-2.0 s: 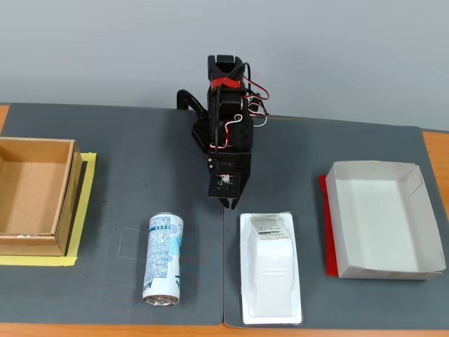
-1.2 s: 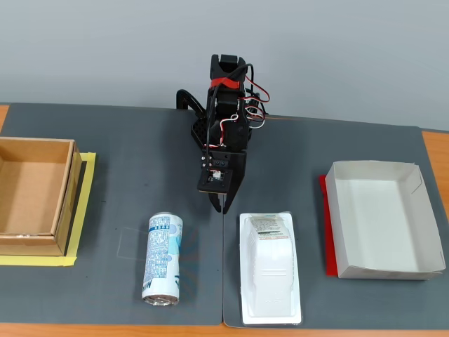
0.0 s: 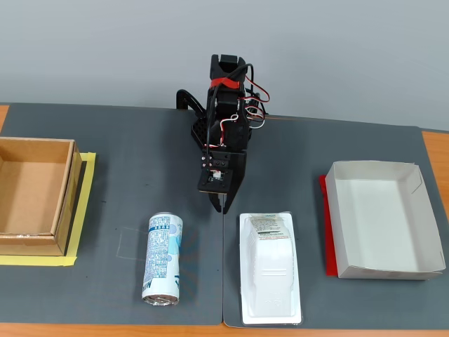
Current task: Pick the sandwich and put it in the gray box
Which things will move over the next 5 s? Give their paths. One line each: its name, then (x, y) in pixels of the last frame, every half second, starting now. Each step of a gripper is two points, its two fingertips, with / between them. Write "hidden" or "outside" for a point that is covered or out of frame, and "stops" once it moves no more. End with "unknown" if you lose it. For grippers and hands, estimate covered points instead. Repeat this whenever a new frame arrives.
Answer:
gripper: (222, 214)/(222, 214) (222, 214)/(222, 214) (222, 214)/(222, 214) (231, 209)/(231, 209) (251, 206)/(250, 206) (265, 223)/(265, 223) (273, 238)/(273, 238) (286, 240)/(286, 240) (278, 234)/(258, 237) (281, 233)/(245, 241) (289, 243)/(255, 252)

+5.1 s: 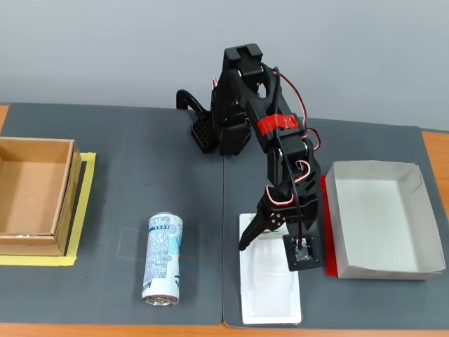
sandwich in white plastic package: (270, 268) (267, 268) (289, 261) (310, 253) (347, 236) (406, 204) (423, 201) (421, 206) (412, 213) (395, 225) (391, 227)
gripper: (289, 244)/(254, 253) (284, 246)/(252, 255) (286, 251)/(278, 252) (298, 239)/(290, 241) (356, 195)/(350, 199) (412, 172)/(409, 177) (426, 180)/(423, 185) (425, 183)/(423, 188) (425, 184)/(413, 207) (425, 184)/(410, 211) (421, 195)/(413, 206)

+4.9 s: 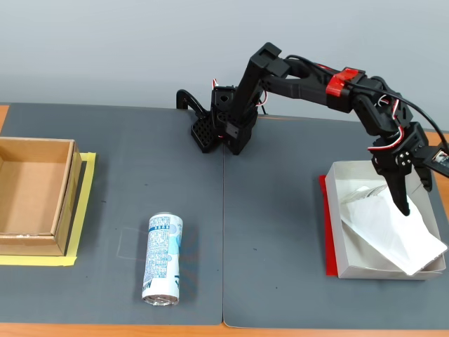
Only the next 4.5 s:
gripper: (421, 194)/(410, 211) (410, 200)/(410, 200) (332, 207)/(332, 207) (270, 190)/(270, 190) (243, 192)/(243, 192) (223, 200)/(223, 200) (221, 204)/(221, 204) stops

